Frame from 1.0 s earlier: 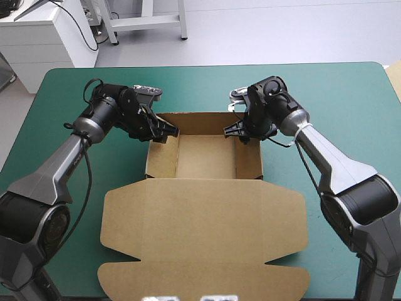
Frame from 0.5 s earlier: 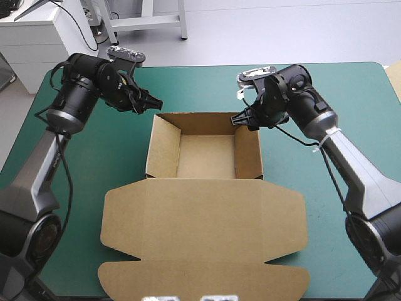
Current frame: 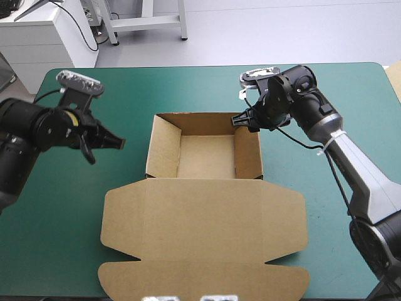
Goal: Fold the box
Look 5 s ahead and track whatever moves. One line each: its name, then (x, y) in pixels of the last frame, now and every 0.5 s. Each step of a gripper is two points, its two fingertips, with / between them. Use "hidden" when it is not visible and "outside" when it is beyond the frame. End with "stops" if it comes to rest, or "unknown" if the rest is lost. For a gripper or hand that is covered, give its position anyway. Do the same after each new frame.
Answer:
brown cardboard box: (204, 209) (204, 209) (204, 209) (208, 215) (242, 194) (321, 172) (351, 184) (355, 186) (357, 187) stops
left gripper: (93, 141)/(98, 142) (73, 209)/(77, 211) (66, 257)/(71, 259) (65, 268)/(69, 270) stops
right gripper: (252, 131)/(257, 130) (248, 150)/(261, 147) (249, 158)/(256, 156) (250, 157)/(254, 156) (290, 142)/(294, 142) (385, 143)/(388, 144) outside outside outside (370, 211)/(396, 219) (365, 235)/(383, 240)

